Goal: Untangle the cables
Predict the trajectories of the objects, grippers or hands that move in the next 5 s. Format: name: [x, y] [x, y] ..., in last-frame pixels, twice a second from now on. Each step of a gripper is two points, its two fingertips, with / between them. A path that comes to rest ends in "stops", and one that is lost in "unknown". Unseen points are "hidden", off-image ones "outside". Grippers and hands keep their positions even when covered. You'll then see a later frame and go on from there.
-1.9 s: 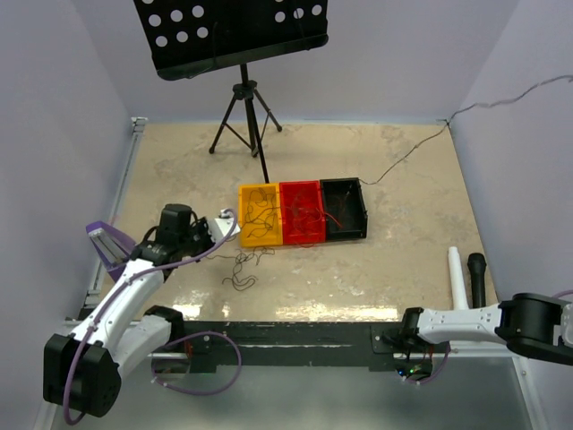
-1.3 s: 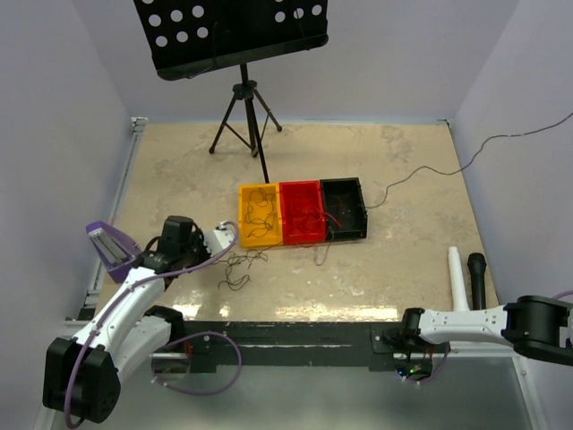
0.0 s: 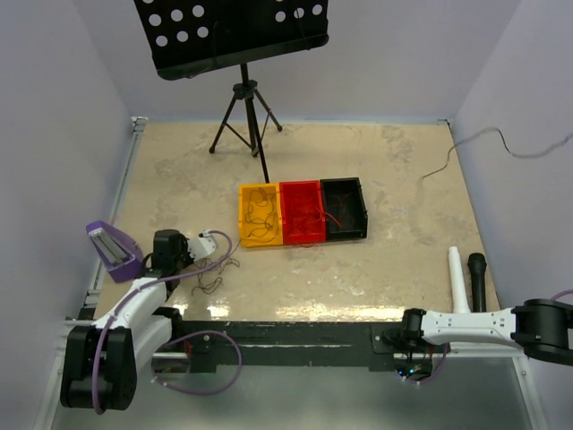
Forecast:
thin black cable: [501, 143] [446, 129] [357, 127] [277, 139] [271, 141] [260, 148] [253, 160] [257, 201] [252, 215] [255, 220] [257, 220]
thin black cable: [215, 267] [218, 256] [218, 255] [213, 262] [210, 262] [209, 264] [209, 265] [209, 264] [209, 259] [213, 251] [211, 252]
thin brown cable: [210, 273] [210, 257] [210, 257] [210, 269] [208, 266] [208, 270] [208, 270] [208, 269] [209, 267] [212, 260] [211, 261]
robot's left gripper: [170, 254]/[170, 254] [178, 242]/[178, 242] [192, 215]/[192, 215] [192, 225]/[192, 225] [193, 227]/[193, 227] [193, 227]/[193, 227] [192, 228]/[192, 228] [194, 226]/[194, 226] [197, 222]/[197, 222] [198, 214]/[198, 214] [203, 214]/[203, 214]
robot's right gripper: outside outside [354, 73]/[355, 73] [290, 80]/[290, 80] [277, 79]/[278, 79] [263, 98]/[264, 98] [256, 113]/[256, 113] [270, 171]/[270, 171] [253, 197]/[264, 193] [251, 171]/[278, 158] [208, 247]/[222, 219]

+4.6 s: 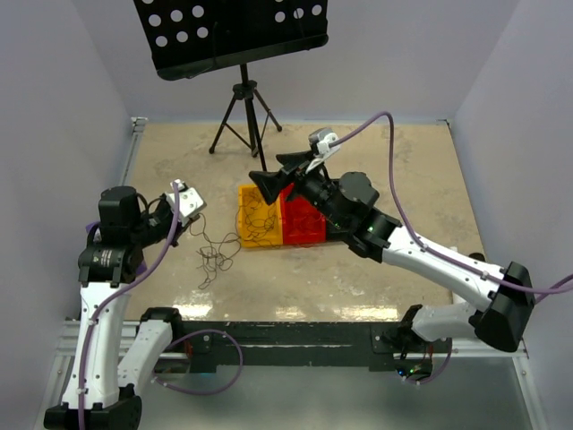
thin black cable: [213, 250] [210, 253] [215, 253] [232, 239] [242, 217] [242, 213] [245, 211] [247, 210] [246, 212] [238, 219] [241, 218]
thin brown cable: [212, 259] [211, 262] [215, 259] [231, 225] [241, 200] [242, 196] [243, 192] [248, 190] [245, 192] [237, 200] [237, 201]
robot's left gripper: [199, 214]/[199, 214] [203, 214]/[203, 214] [206, 216]/[206, 216] [193, 196]/[214, 224] [211, 208]/[227, 237] [224, 212]/[233, 234] [226, 225]/[226, 225] [219, 216]/[228, 237] [223, 210]/[231, 233] [219, 201]/[230, 232] [225, 221]/[225, 221]
robot's right gripper: [249, 174]/[275, 158] [207, 252]/[220, 225] [205, 230]/[207, 227] [220, 192]/[220, 192] [225, 164]/[225, 163] [225, 160]/[225, 159] [227, 155]/[227, 155] [234, 151]/[235, 151] [228, 156]/[229, 156] [217, 166]/[217, 166] [215, 169]/[215, 168]

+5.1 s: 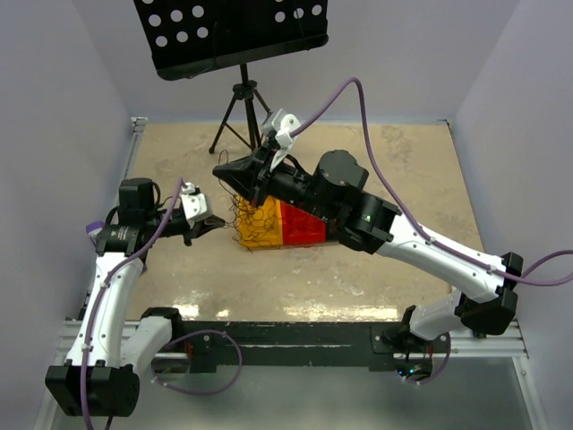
thin black cable: [242, 218] [237, 230] [231, 257] [241, 232] [248, 200] [254, 174] [255, 176] [255, 194] [255, 197] [256, 202] [259, 215]
thin brown cable: [237, 201] [298, 164] [412, 104] [408, 113] [380, 131] [357, 145] [356, 146] [355, 159] [361, 151] [373, 140] [379, 145]
robot's left gripper: [225, 222]/[225, 222] [220, 231]/[220, 231] [211, 244]/[211, 245] [212, 216]/[212, 216] [228, 183]/[228, 183] [243, 177]/[243, 177] [240, 177]/[240, 177] [233, 186]/[233, 186] [221, 182]/[221, 182] [232, 185]/[232, 185] [249, 208]/[249, 208]
robot's right gripper: [215, 168]/[215, 168] [235, 130]/[235, 130] [426, 13]/[426, 13] [432, 30]/[432, 30] [358, 65]/[358, 65] [353, 77]/[353, 77] [357, 92]/[357, 92] [352, 104]/[353, 104] [355, 98]/[356, 98] [382, 75]/[383, 75] [380, 79]/[380, 79]

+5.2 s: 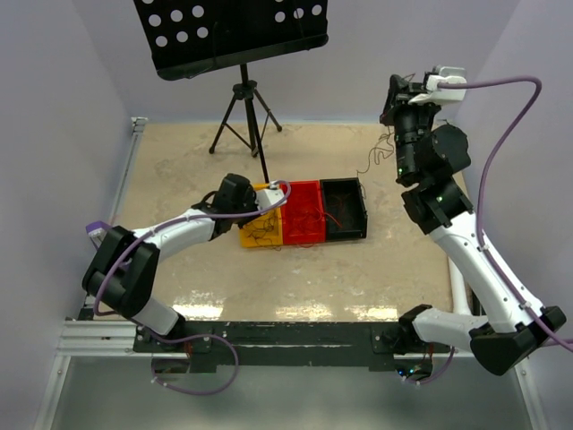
thin brown cable: [381, 148] [373, 161] [380, 161] [404, 159] [428, 158] [397, 135] [378, 147] [371, 146] [361, 162] [344, 159] [347, 165]
robot's left gripper: [251, 210]/[251, 210] [247, 185]/[257, 205] [230, 158]/[248, 188] [217, 167]/[236, 196] [217, 188]/[234, 215] [215, 184]/[234, 211] [214, 186]/[235, 212] stops
robot's right gripper: [395, 75]/[396, 75] [393, 93]/[393, 93] [413, 95]/[413, 95] [459, 65]/[459, 65] [529, 15]/[529, 15] [418, 50]/[418, 50] [386, 74]/[386, 74] [379, 80]/[379, 80] [360, 104]/[361, 104] [341, 103]/[341, 103] [345, 103]/[346, 103]

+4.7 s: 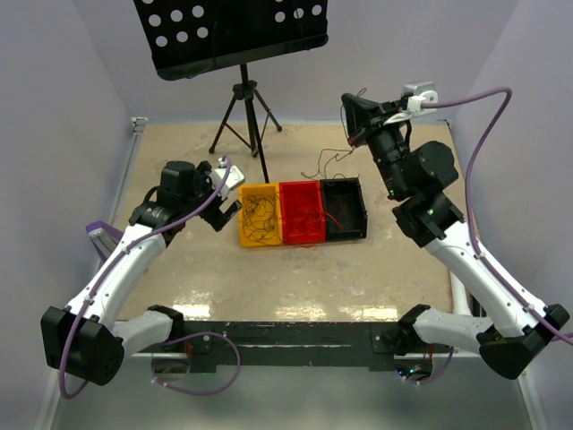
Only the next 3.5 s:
thin brown cable: [337, 157] [347, 171] [343, 185] [344, 195] [344, 203] stops
robot's left gripper: [214, 187]/[234, 213] [213, 191]/[233, 217] [212, 192]/[232, 218] [212, 192]/[232, 218] [212, 192]/[232, 218] [210, 194]/[231, 218] [201, 186]/[226, 207] [199, 182]/[224, 202]
robot's right gripper: [345, 95]/[345, 95] [342, 114]/[342, 114] [337, 137]/[337, 137] [338, 160]/[338, 160] [335, 180]/[335, 180] [332, 197]/[332, 197] [324, 161]/[351, 166] [331, 156]/[360, 160]

